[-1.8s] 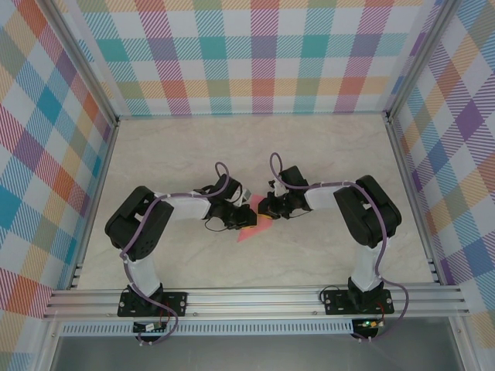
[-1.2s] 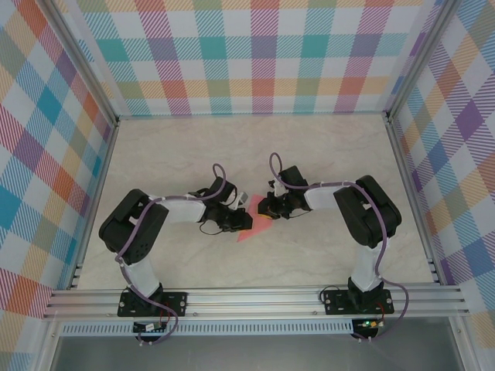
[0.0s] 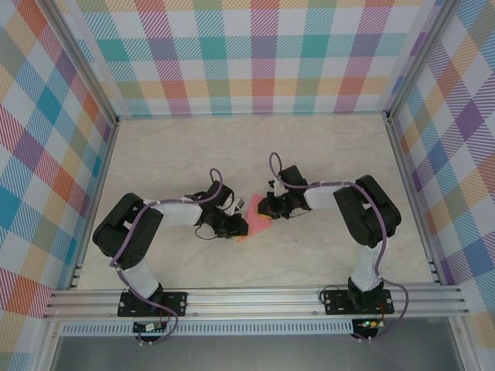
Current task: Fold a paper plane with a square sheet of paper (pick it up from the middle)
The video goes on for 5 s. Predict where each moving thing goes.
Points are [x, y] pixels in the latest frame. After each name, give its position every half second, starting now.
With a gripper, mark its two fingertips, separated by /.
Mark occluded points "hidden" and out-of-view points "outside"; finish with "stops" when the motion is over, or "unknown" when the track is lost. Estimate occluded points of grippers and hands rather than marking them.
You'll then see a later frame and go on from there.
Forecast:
robot's left gripper: [243, 235]/[247, 235] [237, 236]/[241, 236] [246, 235]/[249, 234] [242, 236]/[246, 236] [240, 238]/[244, 238] [237, 240]/[240, 239] [230, 243]/[234, 243] [243, 234]/[247, 233] [243, 239]/[247, 238] [239, 241]/[242, 240] [229, 248]/[232, 248]

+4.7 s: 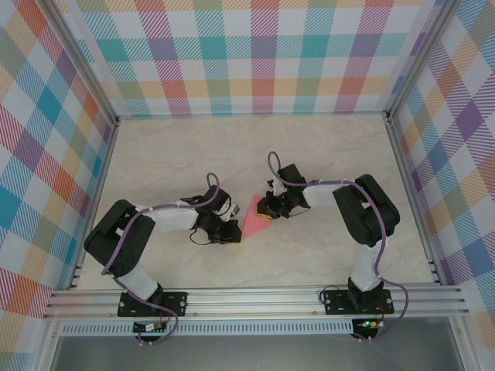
robot's left gripper: [238, 242]/[240, 242] [227, 238]/[230, 237] [223, 234]/[232, 233] [234, 233]/[244, 232] [242, 239]/[251, 239] [239, 232]/[249, 232] [244, 229]/[254, 229] stops
robot's right gripper: [257, 214]/[259, 215] [256, 217]/[258, 217] [260, 227]/[266, 227] [279, 227]/[289, 230] [281, 230]/[291, 234] [280, 229]/[291, 233] [275, 226]/[283, 231] [273, 225]/[280, 231] [271, 227]/[278, 233] [271, 227]/[278, 233] [268, 231]/[275, 236]

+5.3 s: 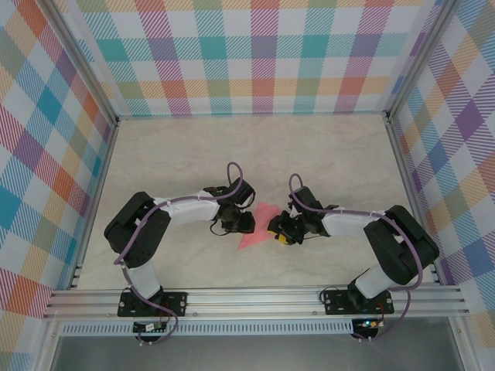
pink folded paper: [261, 225] [261, 225] [261, 224] [260, 224] [259, 223] [267, 222] [289, 222] [311, 222] [296, 225] [281, 226] [267, 227]
robot's left gripper: [245, 230]/[251, 231] [245, 231]/[251, 231] [245, 231]/[251, 231] [245, 231]/[251, 231] [245, 230]/[251, 231] [244, 230]/[250, 230] [228, 219]/[238, 219] [198, 220]/[211, 217] [182, 220]/[194, 214] [179, 222]/[193, 216] [196, 232]/[210, 226]
robot's right gripper: [268, 232]/[275, 237] [268, 231]/[274, 237] [267, 227]/[273, 232] [264, 221]/[270, 226] [260, 219]/[266, 224] [259, 219]/[262, 221] [266, 208]/[267, 208] [310, 203]/[311, 202] [281, 215]/[284, 213] [239, 230]/[256, 223] [267, 220]/[285, 222]

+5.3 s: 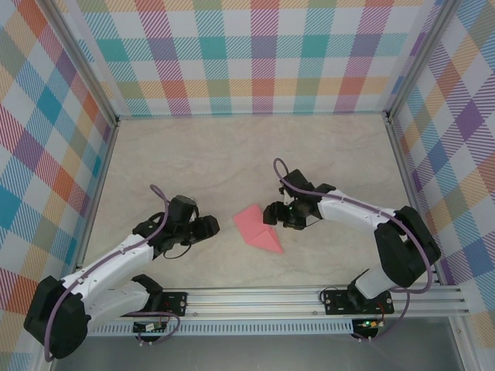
robot's left gripper: [202, 232]/[216, 227] [201, 229]/[215, 224] [202, 235]/[216, 230] [205, 241]/[218, 237] [209, 239]/[221, 234] [209, 241]/[221, 236] [210, 242]/[222, 237] [213, 242]/[225, 236] [217, 239]/[230, 234] [228, 234]/[241, 230] [240, 233]/[253, 229]
robot's right gripper: [267, 222]/[283, 225] [272, 213]/[290, 220] [278, 221]/[296, 228] [277, 231]/[289, 234] [263, 224]/[276, 224] [261, 230]/[268, 230] [262, 227]/[263, 227] [267, 229]/[275, 233] [273, 230]/[278, 231] [267, 238]/[270, 238] [274, 237]/[277, 238]

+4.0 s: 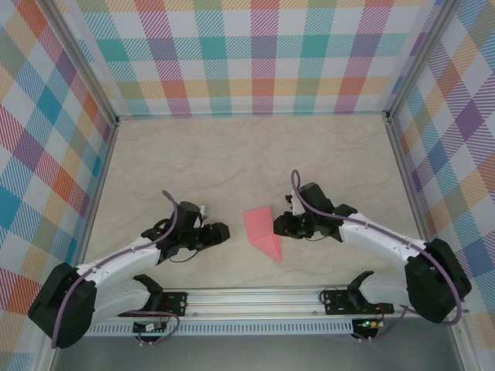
pink folded paper: [262, 231] [264, 232] [266, 232] [267, 233] [268, 233] [269, 233] [270, 232] stops
robot's left gripper: [217, 239]/[229, 235] [228, 235]/[240, 230] [239, 233]/[253, 229] [246, 234]/[259, 229] [247, 234]/[259, 229] [248, 233]/[258, 229] [253, 231]/[265, 227] [256, 232]/[266, 227] stops
robot's right gripper: [273, 230]/[278, 231] [267, 238]/[270, 238] [274, 237]/[277, 238] [275, 240]/[278, 240] [276, 239]/[280, 240] [278, 239]/[281, 240] stops

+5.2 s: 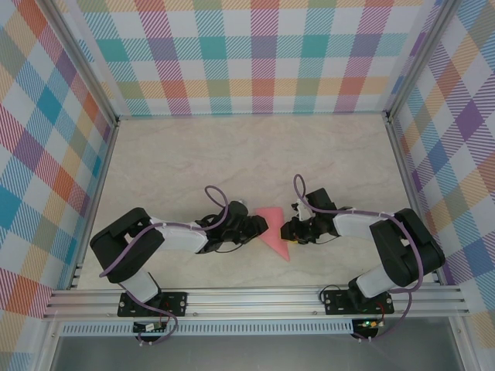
pink folded paper: [272, 230] [273, 229] [269, 227] [259, 222] [256, 223] [258, 224] [259, 224] [260, 223] [261, 224] stops
robot's left gripper: [259, 232]/[267, 227] [265, 230]/[269, 227] [259, 226]/[259, 226] [246, 224]/[246, 224] [243, 222]/[243, 222] [250, 225]/[250, 225] [251, 223]/[251, 223] [251, 223]/[251, 223] [251, 222]/[251, 222] [242, 223]/[252, 218] [229, 217]/[242, 211]
robot's right gripper: [280, 237]/[284, 238] [280, 237]/[284, 238] [280, 226]/[290, 228] [278, 234]/[290, 232] [271, 233]/[282, 233] [264, 239]/[276, 233] [255, 250]/[264, 237] [258, 242]/[264, 233] [261, 236]/[264, 233] [269, 234]/[269, 234] [267, 230]/[267, 230]

